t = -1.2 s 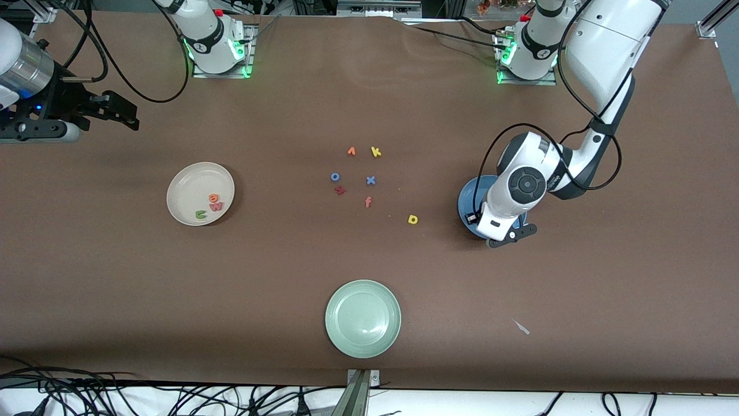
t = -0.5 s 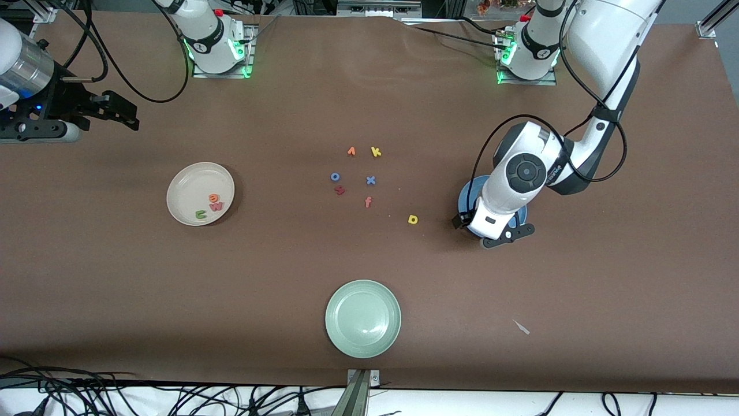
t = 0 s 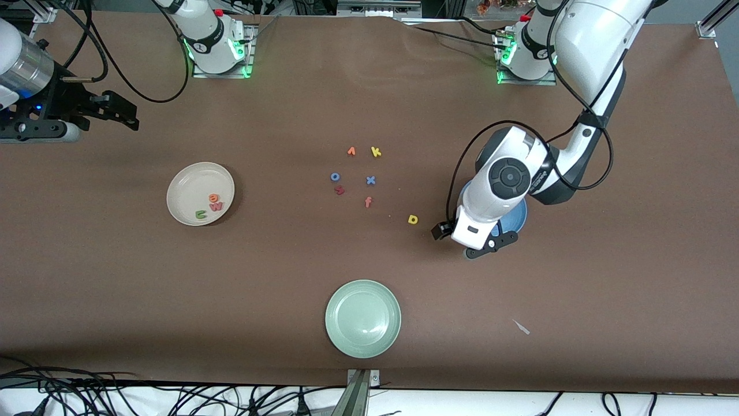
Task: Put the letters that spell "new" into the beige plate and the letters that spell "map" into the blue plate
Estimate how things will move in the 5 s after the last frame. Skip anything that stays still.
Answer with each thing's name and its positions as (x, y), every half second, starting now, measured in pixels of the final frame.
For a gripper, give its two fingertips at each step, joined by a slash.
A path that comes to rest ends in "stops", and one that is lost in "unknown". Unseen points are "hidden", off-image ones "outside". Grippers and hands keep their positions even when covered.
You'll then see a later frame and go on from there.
yellow letter a: (412, 218) (412, 218) (412, 218) hidden hidden hidden hidden hidden hidden hidden (486, 221)
robot's left gripper: (442, 235)/(472, 223) (421, 240)/(447, 223) (417, 240)/(442, 222) (409, 233)/(431, 214) (407, 227)/(425, 212) (410, 225)/(420, 215) (411, 224)/(420, 216) (442, 222)/(451, 217) (488, 219)/(500, 215) (476, 216)/(509, 206) (492, 210)/(531, 207)

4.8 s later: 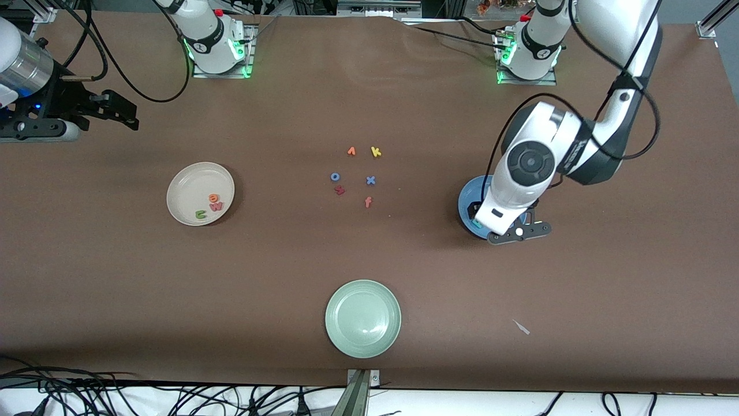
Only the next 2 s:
robot's left gripper: (482, 215)/(518, 208) (533, 196)/(577, 198) (589, 148)/(638, 157) (588, 148)/(636, 158) (584, 150)/(632, 161)

